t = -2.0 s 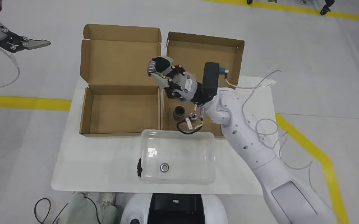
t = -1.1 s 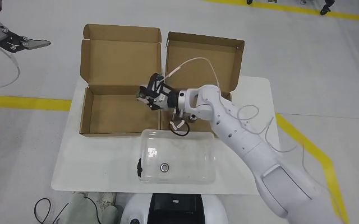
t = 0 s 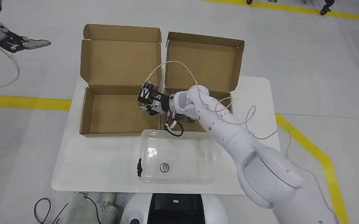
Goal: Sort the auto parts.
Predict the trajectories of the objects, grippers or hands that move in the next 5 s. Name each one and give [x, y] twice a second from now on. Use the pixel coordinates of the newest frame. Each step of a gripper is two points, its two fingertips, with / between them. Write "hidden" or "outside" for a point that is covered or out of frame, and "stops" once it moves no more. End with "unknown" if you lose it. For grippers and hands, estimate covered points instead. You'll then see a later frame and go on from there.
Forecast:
metal roller bearing: [142, 106] [148, 116] [152, 115] stops
robot's right gripper: [139, 109]/[141, 104] [135, 107]/[139, 96] [125, 115]/[126, 99] [135, 129]/[138, 110] [151, 149]/[154, 131] [154, 151]/[157, 136] [156, 157]/[158, 139] [161, 173]/[162, 156] [163, 176]/[162, 160] [164, 178]/[163, 161] [164, 174]/[163, 158]

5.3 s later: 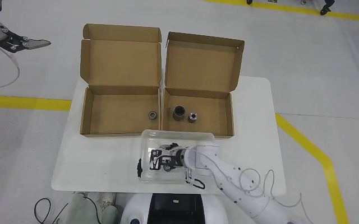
metal roller bearing: [167, 167] hidden hidden hidden hidden hidden [160, 156] [155, 135] [145, 112] [148, 83] [139, 66]
robot's right gripper: [163, 165]/[164, 148] [166, 177]/[165, 159] [167, 177]/[167, 159] [167, 169]/[167, 155] [165, 170]/[165, 155] [164, 163]/[164, 159] [158, 159]/[159, 155] [151, 142]/[153, 136] [141, 120]/[143, 114] [142, 92]/[146, 84] [132, 78]/[136, 68]

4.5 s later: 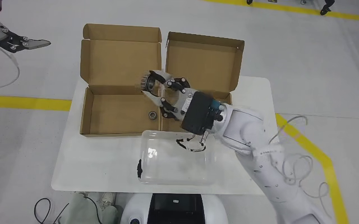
metal roller bearing: [148, 83] [139, 66] [139, 66] [139, 66] [137, 88] [136, 107] hidden hidden hidden hidden hidden
robot's right gripper: [142, 92]/[146, 84] [132, 78]/[136, 68] [132, 77]/[136, 68] [132, 77]/[136, 68] [133, 95]/[135, 87] [133, 115]/[134, 110] [138, 117]/[139, 112] [139, 116]/[140, 112] [138, 114]/[139, 109] [138, 114]/[139, 110] [143, 115]/[144, 111]

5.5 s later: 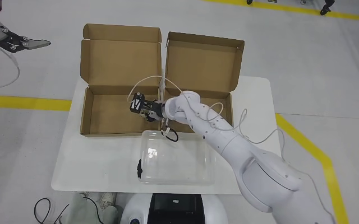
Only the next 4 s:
metal roller bearing: [142, 114] [135, 120] stops
robot's right gripper: [141, 118]/[144, 107] [134, 112]/[138, 99] [140, 106]/[147, 91] [157, 112]/[172, 88] [190, 113]/[220, 88] [215, 123]/[250, 103] [227, 135]/[266, 119] [229, 133]/[270, 120] [229, 133]/[270, 120]

